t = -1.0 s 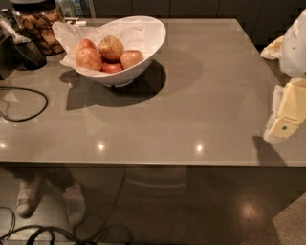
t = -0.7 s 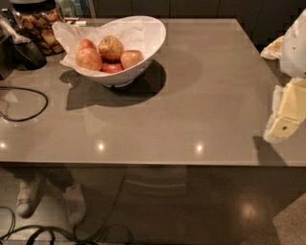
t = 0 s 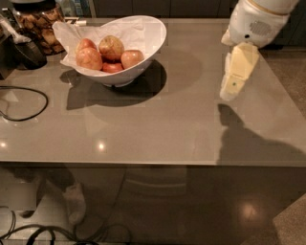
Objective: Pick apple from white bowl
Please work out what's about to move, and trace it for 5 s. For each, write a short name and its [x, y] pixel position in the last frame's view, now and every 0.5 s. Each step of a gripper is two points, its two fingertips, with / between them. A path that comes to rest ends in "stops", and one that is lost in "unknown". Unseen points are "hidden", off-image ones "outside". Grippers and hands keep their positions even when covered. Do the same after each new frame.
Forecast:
robot gripper: [227, 98]/[227, 72] [208, 79]/[209, 53] [186, 69]/[188, 45] [165, 60]/[166, 37] [159, 57]/[159, 33] [150, 50]/[151, 28] [144, 48]/[145, 27] [140, 48]/[141, 28] [135, 51]/[137, 30] [134, 54]/[135, 33] [133, 58]/[134, 37]

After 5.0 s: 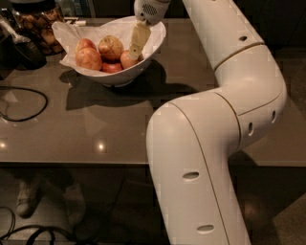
red apple: [132, 60] [132, 60] [132, 60] [132, 60] [132, 60] [132, 60] [133, 60] [133, 59] [132, 60] [131, 49] [131, 43]
robot gripper: [133, 58]/[134, 37] [133, 62]/[134, 41] [133, 65]/[135, 44] [133, 68]/[135, 48] [131, 71]/[133, 51] [131, 71]/[132, 53] [133, 69]/[133, 54] [133, 69]/[133, 55] [132, 69]/[132, 55] [132, 59]/[132, 45] [132, 54]/[133, 39]

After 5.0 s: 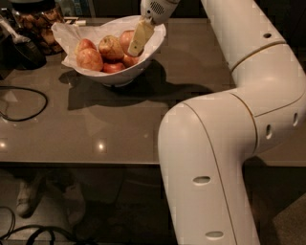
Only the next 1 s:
red apple: [131, 43] [134, 37] [137, 30]
robot gripper: [132, 54]/[133, 39] [135, 49]/[135, 33] [139, 43]/[137, 26]

